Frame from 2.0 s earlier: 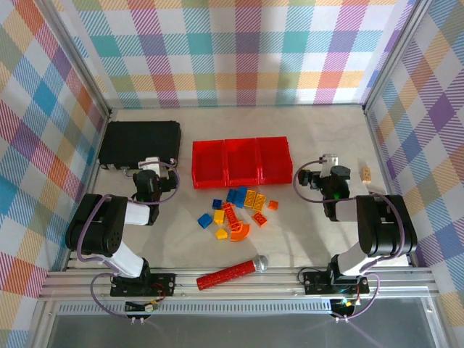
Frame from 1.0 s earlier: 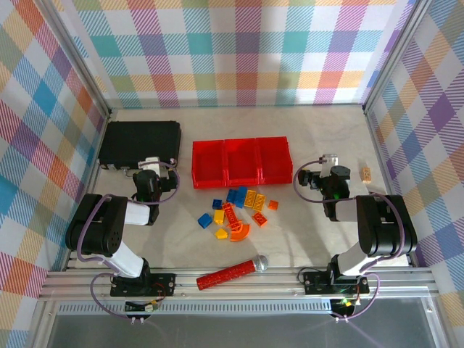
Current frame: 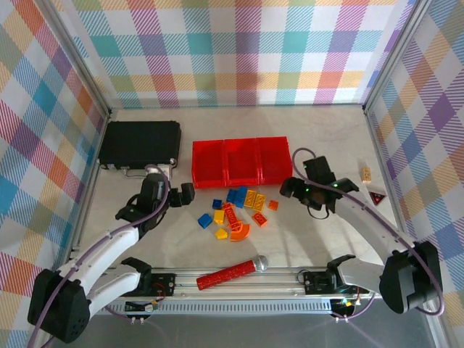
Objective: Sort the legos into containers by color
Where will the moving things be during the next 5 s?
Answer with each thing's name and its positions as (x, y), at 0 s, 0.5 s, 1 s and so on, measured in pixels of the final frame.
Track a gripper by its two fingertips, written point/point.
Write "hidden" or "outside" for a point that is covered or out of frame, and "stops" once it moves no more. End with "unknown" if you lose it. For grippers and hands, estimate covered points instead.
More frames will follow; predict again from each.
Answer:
small orange square brick: (273, 205) (273, 205) (273, 205) (273, 205) hidden hidden hidden hidden hidden hidden (271, 167)
robot's left gripper: (163, 189)/(188, 186) (170, 195)/(193, 193) (169, 193)/(191, 193) (166, 196)/(188, 197) (165, 197)/(187, 197) stops
robot's right gripper: (286, 190)/(305, 198) (276, 200)/(294, 206) (268, 199)/(286, 204) (267, 204)/(283, 208) (267, 204)/(282, 208) (269, 205)/(281, 207) (274, 206)/(282, 207) (278, 192)/(285, 192) (274, 163)/(281, 162) (272, 161)/(279, 161) (270, 163)/(281, 164)

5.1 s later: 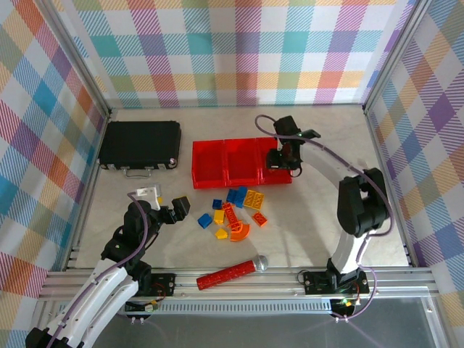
orange rectangular brick: (260, 219) (260, 219) (260, 219) (260, 219) (260, 219) (260, 219) (260, 216) (260, 210) hidden (280, 161) (281, 163)
robot's right gripper: (270, 166)/(282, 166) (257, 205)/(274, 200) (257, 218)/(274, 210) (256, 222)/(271, 214) (253, 219)/(266, 211) (254, 218)/(264, 211) (255, 220)/(263, 214) (254, 209)/(260, 205) (265, 163)/(272, 160) (267, 160)/(274, 157) (267, 160)/(277, 156)

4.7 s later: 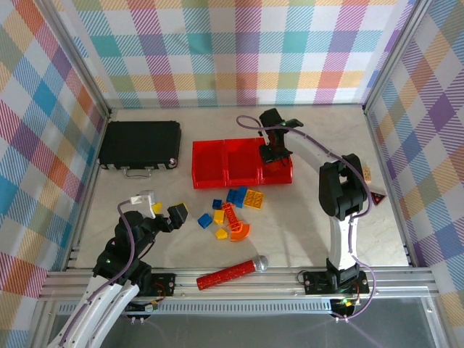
yellow rectangular brick: (258, 201) (258, 201) (258, 201) (258, 201) (258, 201) (262, 199) (267, 197) (268, 197) (268, 197) (268, 198) hidden
robot's right gripper: (267, 160)/(277, 156) (268, 161)/(279, 159) (262, 198)/(276, 198) (251, 215)/(261, 215) (250, 213)/(257, 213) (269, 203)/(277, 204) (267, 202)/(284, 197) (263, 197)/(279, 189) (261, 198)/(276, 190) (258, 199)/(272, 192) (259, 202)/(271, 196)

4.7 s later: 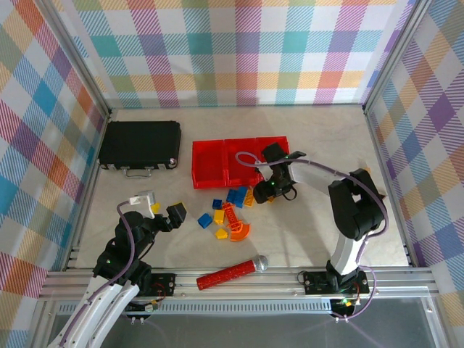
yellow rectangular brick: (268, 198) hidden hidden hidden hidden hidden (244, 170) stops
robot's right gripper: (259, 200)/(272, 194) (262, 203)/(272, 198) (267, 199)/(273, 196) (262, 189)/(269, 186) (243, 161)/(250, 159) (237, 164)/(244, 162) (236, 167)/(245, 165) (242, 163)/(252, 161) (253, 188)/(264, 188) (248, 200)/(260, 200) (246, 200)/(260, 200)

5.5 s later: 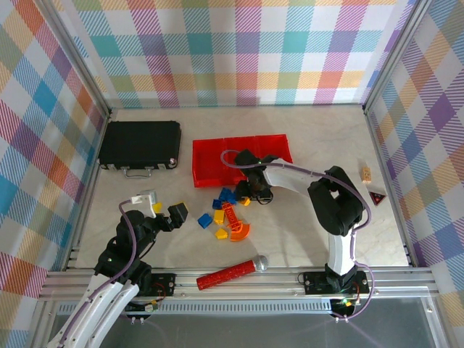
yellow rectangular brick: (247, 198) (247, 197) (252, 199) hidden hidden hidden hidden (243, 164) hidden hidden hidden
robot's left gripper: (162, 204)/(184, 203) (162, 204)/(184, 203) (162, 204)/(184, 203) (162, 204)/(184, 203) (162, 203)/(183, 203) (163, 204)/(185, 203) (175, 206)/(195, 208) (185, 210)/(206, 216) (183, 208)/(204, 213) (181, 205)/(202, 210) (178, 204)/(199, 209)
robot's right gripper: (242, 199)/(258, 199) (243, 199)/(256, 199) (252, 200)/(261, 200) (260, 200)/(265, 200) (260, 183)/(265, 183) (244, 159)/(250, 157) (242, 162)/(246, 161) (239, 164)/(248, 162) (241, 168)/(253, 166) (232, 207)/(247, 203) (227, 219)/(242, 214)

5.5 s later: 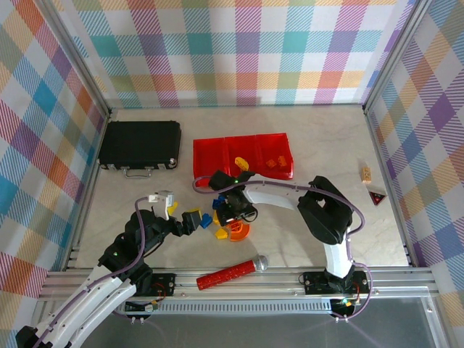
long orange plate brick: (231, 217) (231, 218) (231, 217) (233, 214) (246, 188) (273, 159) (273, 154) (273, 155) (273, 157) hidden hidden
robot's right gripper: (226, 222)/(242, 216) (225, 220)/(239, 215) (227, 217)/(237, 213) (232, 215)/(239, 212) (239, 189)/(246, 187) (269, 154)/(277, 153) (267, 150)/(274, 149) (269, 152)/(276, 152) (268, 153)/(279, 152) (265, 166)/(281, 168) (253, 207)/(267, 210)

